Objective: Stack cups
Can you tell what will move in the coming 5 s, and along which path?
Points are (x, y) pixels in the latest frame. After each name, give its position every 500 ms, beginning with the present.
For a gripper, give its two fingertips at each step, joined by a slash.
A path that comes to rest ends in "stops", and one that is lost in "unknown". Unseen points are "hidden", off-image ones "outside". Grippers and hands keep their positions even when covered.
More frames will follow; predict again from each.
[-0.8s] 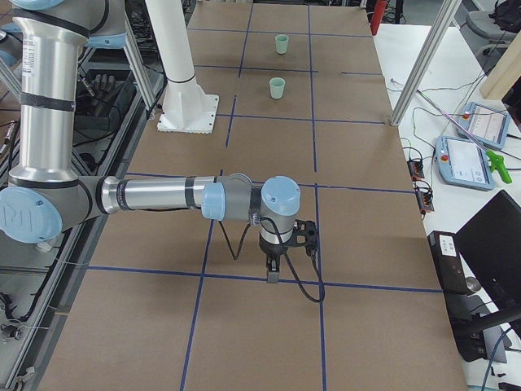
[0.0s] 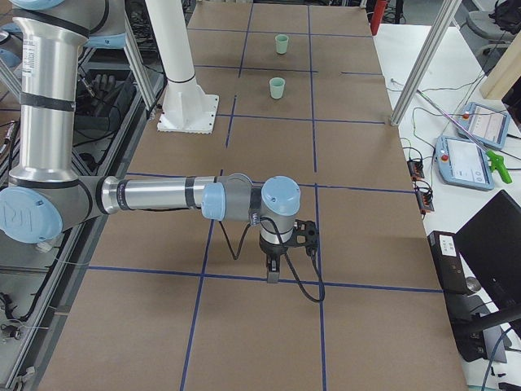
light green cup: (282, 44) (282, 44) (282, 44) (282, 44) (282, 44) (282, 42) (283, 46) (284, 55) (286, 65) (281, 69) (278, 74)
right gripper: outside outside (282, 19)/(282, 17) (282, 30)/(282, 27) (282, 39)/(282, 36) (282, 37)/(282, 35) (282, 40)/(282, 38) (283, 49)/(282, 48) (283, 58)/(282, 57) (279, 63)/(278, 61) (277, 63)/(277, 62)

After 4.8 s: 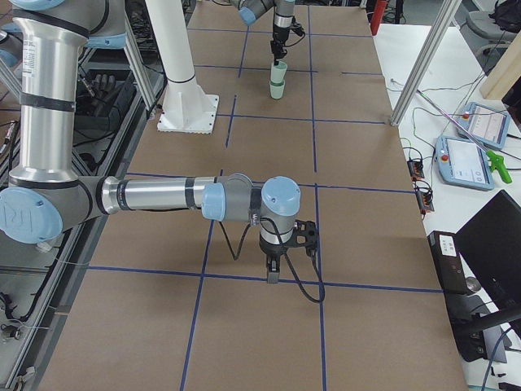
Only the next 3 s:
light green cup: (278, 72) (278, 76) (278, 80) stops
right gripper: (276, 66)/(275, 64) (281, 57)/(280, 55) (286, 48)/(285, 46) (290, 40)/(290, 37) outside outside outside

